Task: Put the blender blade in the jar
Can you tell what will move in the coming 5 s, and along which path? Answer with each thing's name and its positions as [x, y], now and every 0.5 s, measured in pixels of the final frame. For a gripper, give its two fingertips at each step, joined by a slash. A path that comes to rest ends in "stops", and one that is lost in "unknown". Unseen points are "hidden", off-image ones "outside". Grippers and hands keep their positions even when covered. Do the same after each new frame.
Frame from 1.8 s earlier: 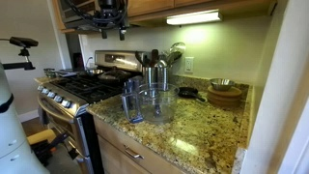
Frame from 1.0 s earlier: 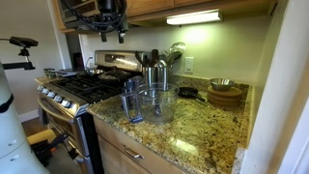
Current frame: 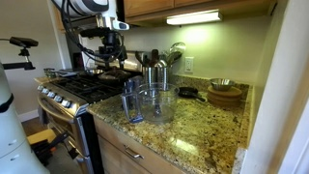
blender blade with dark shaft: [127, 100] [127, 100] [127, 100] [127, 100] [127, 100] [127, 100] [127, 100] [126, 99] [125, 98] [122, 87] [129, 75]
gripper: [122, 69]/[109, 67] [124, 71]/[111, 70] [129, 81]/[117, 79] [129, 86]/[117, 83] [131, 90]/[119, 87] [131, 90]/[119, 88] [130, 93]/[121, 91] [129, 94]/[124, 93] [128, 92]/[122, 91] [125, 80]/[118, 79] [132, 66]/[125, 66]

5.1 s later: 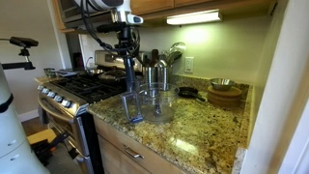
blender blade with dark shaft: [130, 74] [143, 70] [151, 73] [153, 79] [154, 83] [156, 87] [156, 91] [156, 95] [156, 98] stops
gripper: [134, 65]/[127, 65] [148, 62]/[141, 62] [155, 66]/[148, 65] [157, 72]/[150, 71] [159, 77]/[152, 76] [160, 81]/[153, 80] [160, 85]/[153, 84] [160, 89]/[153, 87] [160, 92]/[154, 90] [161, 94]/[155, 92] [161, 95]/[155, 92]

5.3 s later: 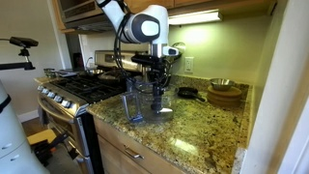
gripper: [161, 94]/[155, 92] [161, 94]/[155, 92] [159, 94]/[146, 90] [159, 91]/[145, 89] [157, 80]/[143, 78] [149, 75]/[137, 73] [148, 84]/[137, 81] [153, 89]/[142, 86] [154, 93]/[148, 91] [155, 92]/[152, 91] [158, 89]/[152, 87]

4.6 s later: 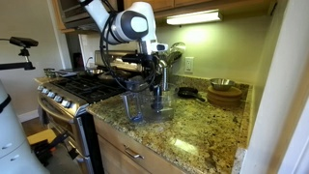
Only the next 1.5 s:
gripper: [155, 92]/[152, 91] [159, 87]/[152, 85] [161, 82]/[150, 79] [154, 73]/[143, 72]

